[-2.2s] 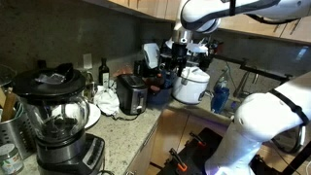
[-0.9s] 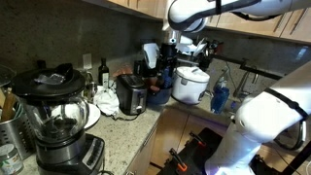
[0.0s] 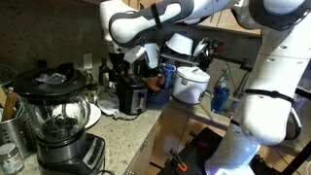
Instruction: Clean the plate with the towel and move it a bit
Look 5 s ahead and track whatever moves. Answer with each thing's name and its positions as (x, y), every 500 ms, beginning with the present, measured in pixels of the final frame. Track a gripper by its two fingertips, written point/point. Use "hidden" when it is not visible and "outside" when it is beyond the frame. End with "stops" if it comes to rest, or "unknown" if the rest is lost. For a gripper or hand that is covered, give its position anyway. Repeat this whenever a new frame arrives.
white towel: (107, 101) (107, 101) (107, 101) (106, 100) (102, 94) (94, 84) (88, 92) (86, 107) (87, 111) (82, 112) (83, 113)
gripper: (126, 78)/(118, 87) (116, 92)/(111, 104) (113, 98)/(109, 110) (112, 100)/(109, 106) (110, 92)/(109, 93) (101, 73)/(100, 73) (87, 78)/(86, 79) (85, 107)/(84, 108) (91, 110)/(91, 111) (79, 112)/(78, 113) (84, 119)/(83, 120)

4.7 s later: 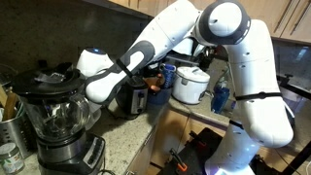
white towel: (79, 113) (85, 113) (83, 111) (87, 106) (94, 93) (106, 86) (112, 83) (110, 87) (109, 91) (108, 97) (107, 98)
gripper: (74, 119)/(72, 120) (89, 114)/(88, 115) (83, 111)/(82, 112) (89, 112)/(88, 113) (99, 81)/(98, 81) (118, 59)/(116, 60) (127, 66)/(126, 67) (130, 74)/(121, 77) (121, 69)/(108, 74) (112, 75)/(97, 79) (110, 100)/(94, 103)

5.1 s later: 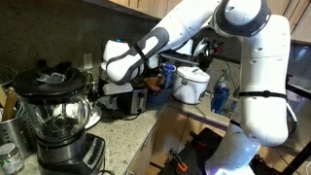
gripper: (110, 103)/(94, 106) (106, 115)/(91, 118) (104, 116)/(93, 119) (100, 115)/(95, 116) (100, 114)/(95, 115) (102, 115)/(94, 116) (104, 115)/(87, 118) (100, 117)/(83, 117) (98, 117)/(81, 117) (96, 118)/(80, 119) (97, 119)/(81, 121)

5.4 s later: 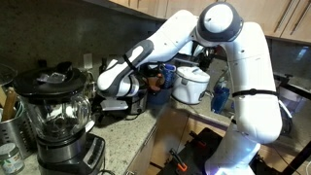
white plate: (72, 119) (72, 119) (72, 119) (72, 119) (69, 116) (66, 112) (63, 109) (61, 107) (62, 105) (65, 101) (67, 97)
gripper: (99, 121)/(84, 123) (98, 119)/(83, 120) (97, 119)/(82, 119) (91, 117)/(76, 115) (82, 116)/(76, 115) (80, 115)/(76, 114) (77, 112)/(74, 112) (75, 110)/(73, 110) (77, 106)/(75, 107) (82, 101)/(80, 101) (86, 92)/(84, 92)

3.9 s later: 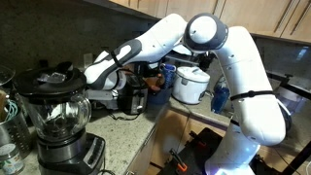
white plate: (62, 105) (64, 101) (67, 98) (68, 94) (66, 91) (64, 87) (69, 89) (75, 95) (75, 100) (72, 104) (72, 109)
gripper: (77, 107)/(75, 107) (81, 102)/(79, 102) (86, 93)/(84, 93) (85, 90)/(82, 90) (81, 86)/(78, 86) (80, 83)/(78, 83) (89, 85)/(87, 85) (96, 89)/(93, 89) (94, 99)/(92, 99) (87, 102)/(85, 102) (84, 105)/(81, 104)

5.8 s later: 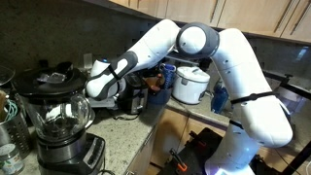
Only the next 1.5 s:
gripper: (95, 115)/(80, 116) (96, 112)/(80, 115) (94, 103)/(77, 108) (94, 99)/(76, 104)

